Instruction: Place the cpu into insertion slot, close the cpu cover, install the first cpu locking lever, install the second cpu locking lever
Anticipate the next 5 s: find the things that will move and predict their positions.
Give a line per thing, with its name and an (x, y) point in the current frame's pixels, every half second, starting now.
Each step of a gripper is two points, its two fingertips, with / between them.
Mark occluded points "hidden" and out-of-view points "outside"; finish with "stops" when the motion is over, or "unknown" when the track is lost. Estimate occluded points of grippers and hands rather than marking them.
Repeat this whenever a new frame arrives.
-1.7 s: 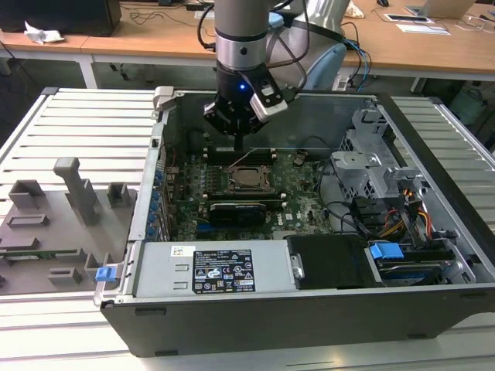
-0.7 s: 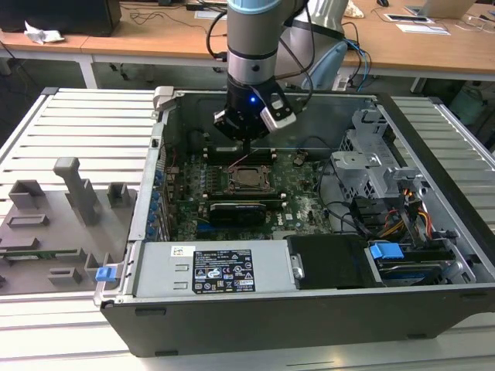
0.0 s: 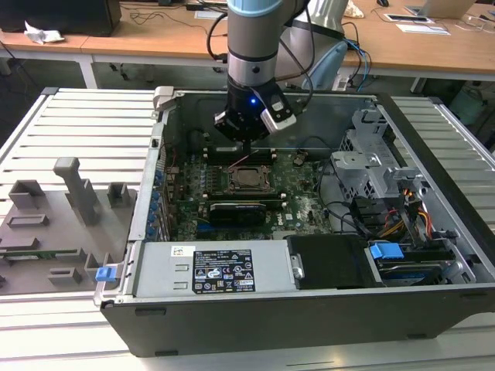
gripper: (245, 160)/(244, 160) (245, 161)/(244, 161) (245, 162)/(244, 162) (247, 163)/(247, 163) (251, 164)/(250, 164) (254, 166)/(253, 166) (254, 168)/(254, 168) stops

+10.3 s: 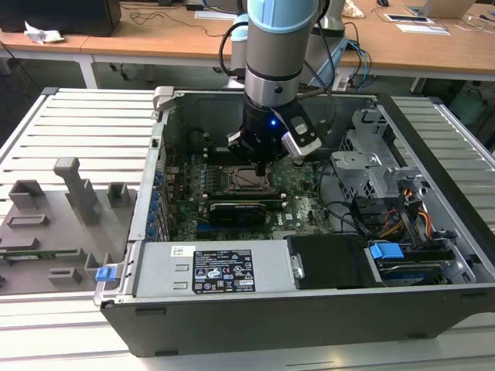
metal cpu locking lever: (248, 182) (248, 182) (248, 182) (248, 183) (248, 186) (247, 188) (247, 190) stops
gripper: (260, 181)/(260, 181) (261, 187)/(261, 187) (261, 189)/(260, 189) (252, 191)/(252, 191) (243, 193)/(243, 193) (239, 195)/(239, 195) (234, 198)/(234, 198) (230, 201)/(230, 201) stops

